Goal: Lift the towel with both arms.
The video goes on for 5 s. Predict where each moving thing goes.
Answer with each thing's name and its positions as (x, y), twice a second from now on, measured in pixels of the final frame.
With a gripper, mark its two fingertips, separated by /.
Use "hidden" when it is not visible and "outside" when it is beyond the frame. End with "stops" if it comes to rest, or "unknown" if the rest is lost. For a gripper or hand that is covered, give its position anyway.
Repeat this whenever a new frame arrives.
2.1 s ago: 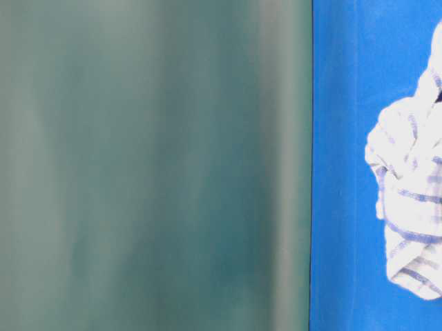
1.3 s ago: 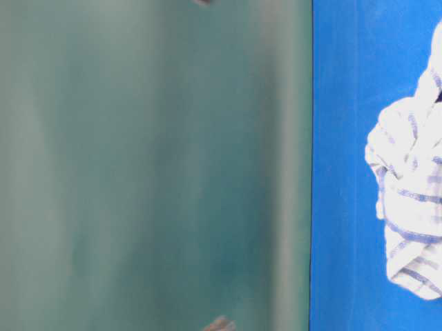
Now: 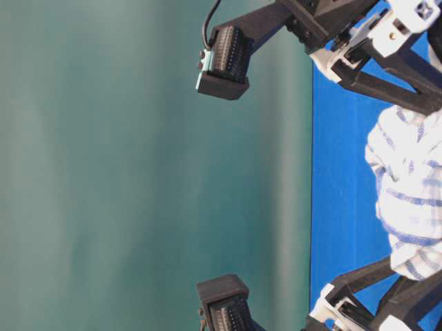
white towel with blue stripes: (413, 183) (409, 185) (267, 181) (89, 203) (51, 210) (94, 210) (369, 158) (417, 148) (418, 150) (420, 154) (421, 164)
left gripper: (409, 261)/(441, 272) (429, 269)/(437, 266) (265, 264)/(269, 268) (62, 297)/(69, 300) outside outside (83, 281)/(93, 288) (260, 276)/(294, 302) (400, 271)/(436, 304) (441, 268)/(441, 285) (438, 274)/(441, 285)
right gripper: (435, 108)/(441, 95) (425, 101)/(435, 98) (244, 101)/(251, 97) (76, 117)/(82, 114) outside (3, 126)/(6, 121) (64, 121)/(73, 117) (264, 109)/(292, 95) (409, 103)/(437, 83) (441, 105)/(441, 89) (435, 103)/(441, 93)

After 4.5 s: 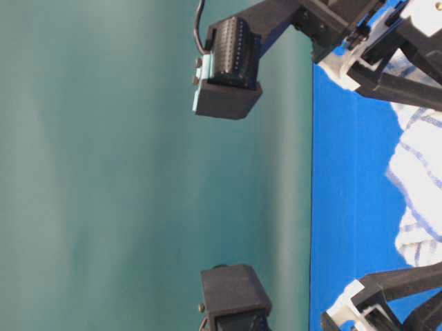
white towel with blue stripes: (420, 153) (421, 163) (396, 171) (247, 171) (101, 174) (89, 180) (363, 173) (405, 172) stops
left gripper: (441, 268)/(441, 285) (438, 274)/(441, 285) (393, 278)/(400, 283) (180, 276)/(186, 281) (39, 275)/(45, 280) (15, 271)/(22, 276) (14, 279)/(23, 286) (128, 265)/(136, 272) (310, 246)/(339, 259) (402, 246)/(441, 258) (428, 248)/(441, 255)
right gripper: (441, 105)/(441, 88) (436, 104)/(441, 93) (385, 104)/(395, 98) (154, 113)/(161, 106) (4, 117)/(10, 110) outside (0, 128)/(2, 125) (106, 116)/(113, 111) (310, 67)/(333, 49) (432, 58)/(441, 34) (441, 59)/(441, 48)

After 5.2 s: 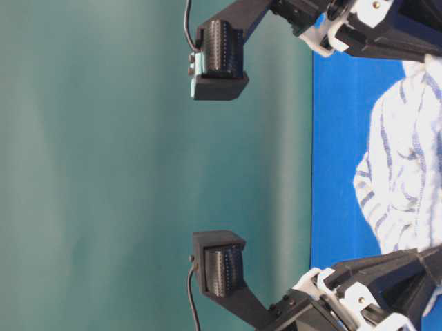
white towel with blue stripes: (407, 169) (293, 173) (178, 178) (76, 191) (31, 199) (75, 216) (270, 188) (407, 153) stops
left gripper: (436, 250)/(441, 250) (293, 264)/(298, 266) (149, 278)/(154, 282) outside outside outside (0, 309)/(3, 314) (93, 277)/(98, 289) (256, 236)/(280, 255) (364, 222)/(403, 240) (385, 229)/(412, 242)
right gripper: (441, 57)/(441, 52) (290, 81)/(293, 77) (138, 105)/(144, 101) outside outside outside outside (145, 85)/(154, 79) (231, 78)/(248, 70) (345, 69)/(369, 61) (379, 71)/(396, 64)

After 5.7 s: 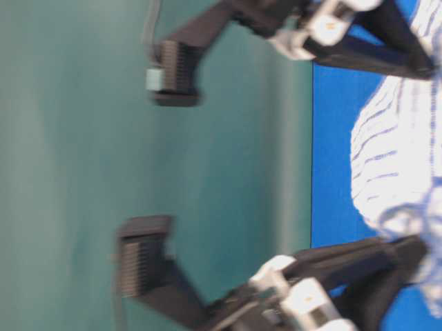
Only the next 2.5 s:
white towel with blue stripes: (406, 157) (308, 199) (171, 201) (127, 196) (148, 197) (173, 197)
left gripper: (415, 239)/(424, 246) (179, 265)/(185, 272) outside outside outside outside
right gripper: (427, 74)/(434, 69) (234, 80)/(241, 75) (15, 81)/(22, 76) outside outside outside

